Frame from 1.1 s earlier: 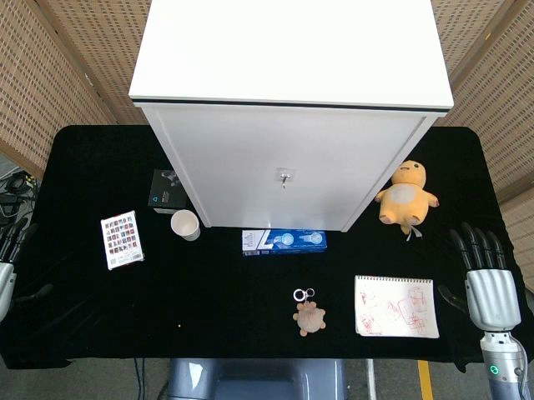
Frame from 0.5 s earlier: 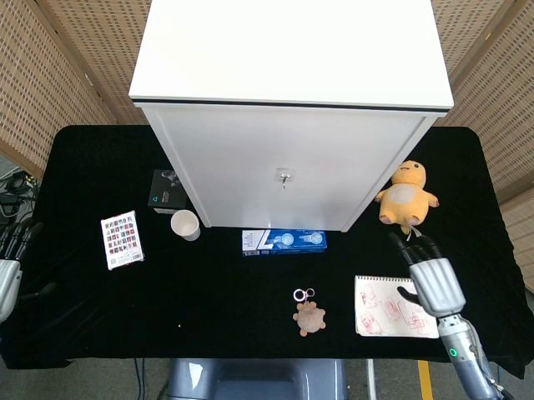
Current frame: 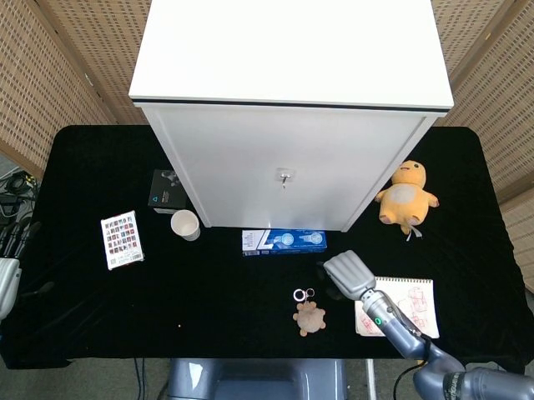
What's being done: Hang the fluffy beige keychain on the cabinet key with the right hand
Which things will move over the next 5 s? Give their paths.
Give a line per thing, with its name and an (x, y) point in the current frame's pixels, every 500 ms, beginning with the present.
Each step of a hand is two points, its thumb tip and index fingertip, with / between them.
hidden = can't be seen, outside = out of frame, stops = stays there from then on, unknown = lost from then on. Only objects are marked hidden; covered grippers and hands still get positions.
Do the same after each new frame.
fluffy beige keychain: (309, 315) (309, 315) (309, 315) (309, 315) (309, 315) (309, 315) (303, 303) (293, 283) (298, 258) (310, 247) (298, 220)
right robot hand: (328, 292)/(319, 273) (305, 297)/(298, 288) (301, 298)/(296, 290) (300, 298)/(295, 292) (300, 297)/(295, 292) (299, 296)/(294, 292) (294, 287)/(290, 282) (289, 273)/(285, 267) (295, 252)/(291, 247) (295, 229)/(290, 222) (283, 206)/(278, 198)

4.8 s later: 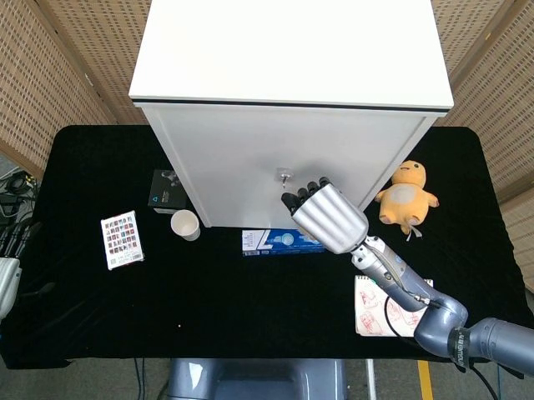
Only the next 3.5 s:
fluffy beige keychain: (307, 225) (285, 212) (276, 209) (279, 210) (274, 208) (276, 209) stops
right robot hand: (289, 209)/(284, 200) (275, 202)/(270, 194) (267, 199)/(262, 191) (264, 198)/(259, 190) (263, 193)/(258, 187) (270, 192)/(264, 182) (299, 198)/(293, 180) (375, 223)/(361, 200)

